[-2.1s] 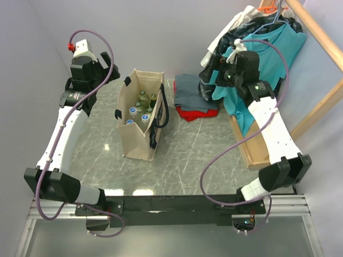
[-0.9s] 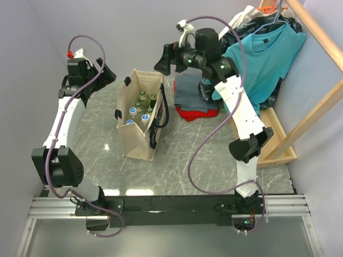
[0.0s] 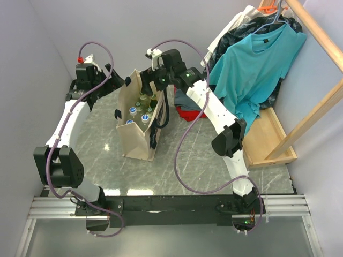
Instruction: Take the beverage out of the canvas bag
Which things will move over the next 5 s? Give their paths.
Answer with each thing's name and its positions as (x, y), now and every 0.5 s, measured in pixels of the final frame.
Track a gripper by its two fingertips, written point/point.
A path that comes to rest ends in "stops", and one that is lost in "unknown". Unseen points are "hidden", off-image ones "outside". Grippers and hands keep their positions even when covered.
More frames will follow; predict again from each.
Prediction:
robot's right gripper: (142, 92)/(155, 83) (147, 94)/(159, 86) (148, 99)/(159, 92) (149, 100)/(158, 94) (148, 102)/(157, 97) (150, 100)/(154, 97) (150, 100)/(155, 97) (150, 99)/(154, 97) (149, 99)/(153, 97) (149, 100)/(154, 97) (150, 96)/(155, 93)

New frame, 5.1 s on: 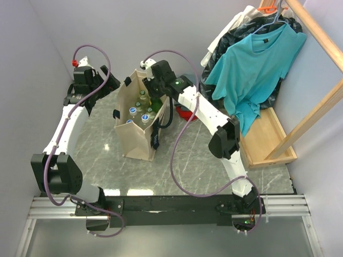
green glass bottle: (155, 102) (156, 99) (156, 95) (156, 93) (156, 92) (158, 89) (163, 87) (177, 88) (186, 95) (191, 105) (189, 112)
robot's right gripper: (150, 95)/(155, 91) (150, 92)/(155, 88) (149, 84)/(154, 80) (150, 82)/(155, 79) (149, 81)/(154, 77) (150, 77)/(155, 73) (155, 71)/(161, 67) (167, 69)/(174, 65) (178, 78)/(184, 74) (189, 90)/(195, 88) (186, 97)/(192, 95)

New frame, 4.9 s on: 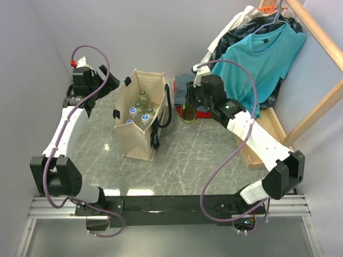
green glass bottle: (189, 111) (187, 116) (183, 118) (182, 118) (181, 117) (180, 117) stops
robot's right gripper: (187, 96)/(192, 94) (185, 101)/(191, 100) (181, 104)/(186, 103) (179, 104)/(185, 103) (177, 101)/(183, 100) (176, 103)/(181, 102) (176, 104)/(181, 102) (175, 105)/(180, 103) (171, 105)/(179, 102) (171, 102)/(182, 98) (174, 89)/(189, 86)

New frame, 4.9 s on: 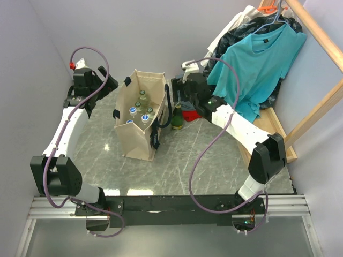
robot's right gripper: (173, 92)/(189, 88) (168, 69)/(187, 65) (152, 69)/(169, 64) (140, 77)/(155, 69) (134, 89)/(148, 81) (134, 91)/(148, 84) (135, 94)/(147, 87) (136, 97)/(148, 91) (136, 96)/(147, 91) (137, 97)/(146, 93) (139, 95)/(144, 92)

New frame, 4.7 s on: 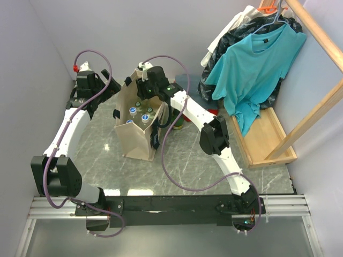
clear glass bottle: (144, 101) (144, 101) (144, 101) (145, 101) (146, 101) (149, 100) (150, 101) (149, 98) (148, 97) (148, 96) (150, 90)
robot's right gripper: (138, 95)/(144, 92) (139, 94)/(144, 92) (140, 93)/(144, 91) (140, 93)/(145, 91) (142, 94)/(146, 92) (143, 91)/(148, 88) (144, 93)/(149, 90) (143, 88)/(148, 85) (142, 83)/(147, 80) (142, 85)/(147, 82) (145, 77)/(150, 74)

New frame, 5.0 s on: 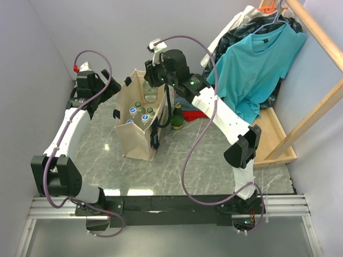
clear glass bottle: (150, 90) (151, 90) (152, 90) (155, 84) (163, 81) (174, 80) (189, 83) (195, 90) (195, 99) (195, 105) (195, 108)
robot's right gripper: (145, 77)/(150, 74) (145, 77)/(150, 73) (145, 76)/(150, 73) (149, 68)/(154, 65) (155, 64)/(161, 60) (167, 63)/(173, 59) (185, 64)/(191, 62) (193, 73)/(199, 71) (193, 84)/(199, 83) (193, 89)/(199, 88) (194, 94)/(200, 93)

